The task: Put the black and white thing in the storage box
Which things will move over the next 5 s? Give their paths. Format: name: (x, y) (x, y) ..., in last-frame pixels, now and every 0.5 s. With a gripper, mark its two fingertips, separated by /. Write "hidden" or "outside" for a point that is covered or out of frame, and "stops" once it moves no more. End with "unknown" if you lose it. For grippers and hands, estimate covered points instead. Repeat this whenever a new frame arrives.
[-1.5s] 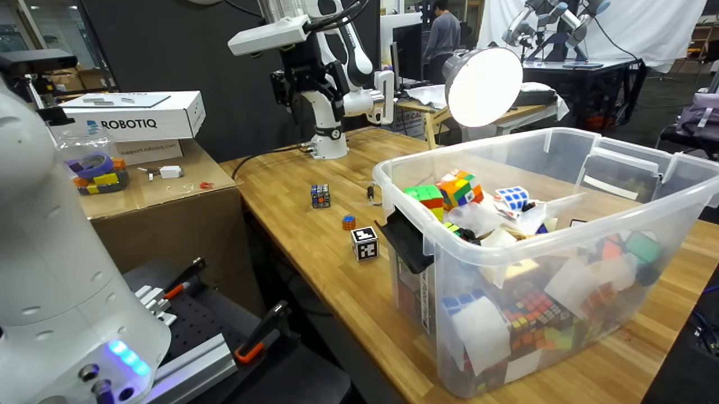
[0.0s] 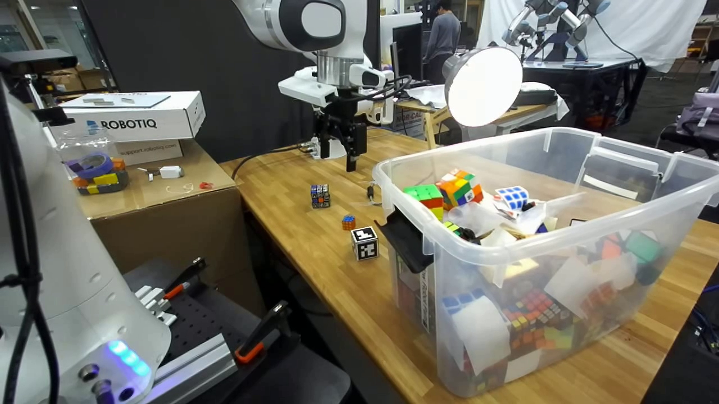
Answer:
black and white patterned cube: (364, 244) (364, 244) (364, 244) (364, 244) (364, 244) (364, 244) (364, 244) (364, 243) (363, 241) (362, 236) (353, 204)
black two-finger robot gripper: (325, 157)/(351, 171) (334, 169)/(356, 185) (343, 180)/(361, 200) (347, 183)/(365, 205) (356, 196)/(370, 218) (364, 213)/(375, 235) (369, 228)/(378, 249) (365, 230)/(372, 249) (367, 233)/(373, 246) (367, 227)/(373, 239) (356, 196)/(364, 210)

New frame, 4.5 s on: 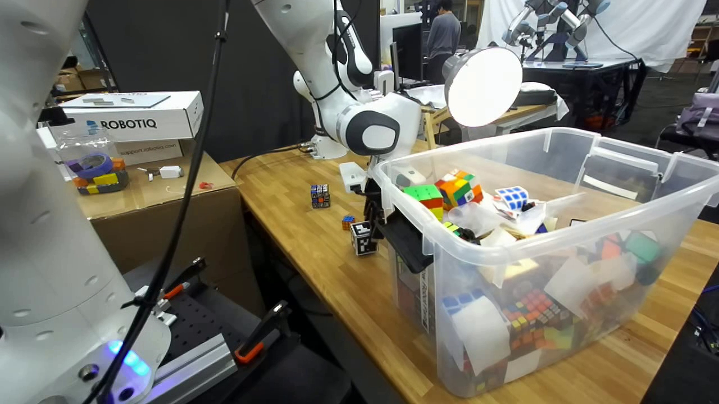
black and white patterned cube: (363, 238) (353, 206) (343, 169) (355, 150) (386, 133) (421, 115) (458, 114) (458, 113) (477, 112) (522, 112) (566, 123)
black two-finger robot gripper: (367, 229)/(374, 241) (357, 198)/(365, 212) (346, 160)/(357, 172) (358, 143)/(370, 152) (389, 126)/(402, 134) (423, 109)/(439, 115) (458, 111)/(472, 116) (457, 110)/(471, 114) (476, 110)/(488, 114) (523, 111)/(535, 117) (571, 119)/(585, 126)

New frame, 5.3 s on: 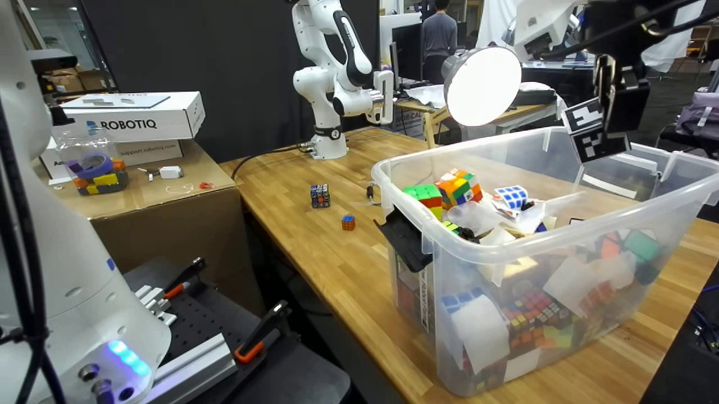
black and white patterned cube: (595, 130) (600, 126) (584, 123) (570, 146) (585, 156) (595, 164) (580, 193) (567, 213) stops
black two-finger robot gripper: (603, 123)/(619, 132) (607, 119)/(623, 129) (594, 118)/(604, 129) (578, 139)/(590, 150) (593, 147)/(607, 160) (602, 150)/(617, 164) (603, 146)/(620, 169) (607, 134)/(626, 160) (581, 118)/(599, 142) (528, 101)/(544, 124) (474, 84)/(488, 107)

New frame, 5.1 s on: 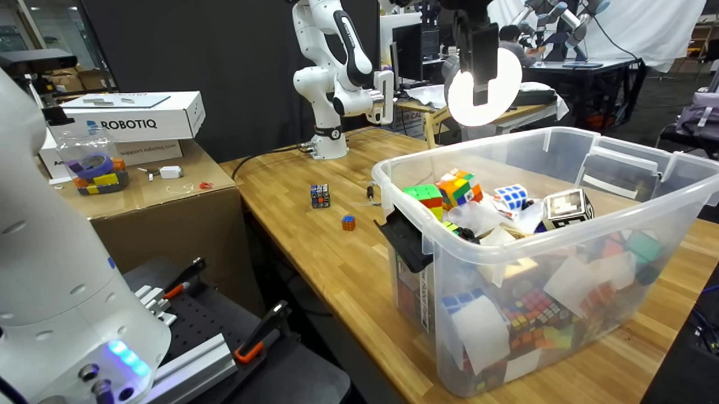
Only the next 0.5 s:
black two-finger robot gripper: (467, 82)/(481, 104) (424, 76)/(441, 93)

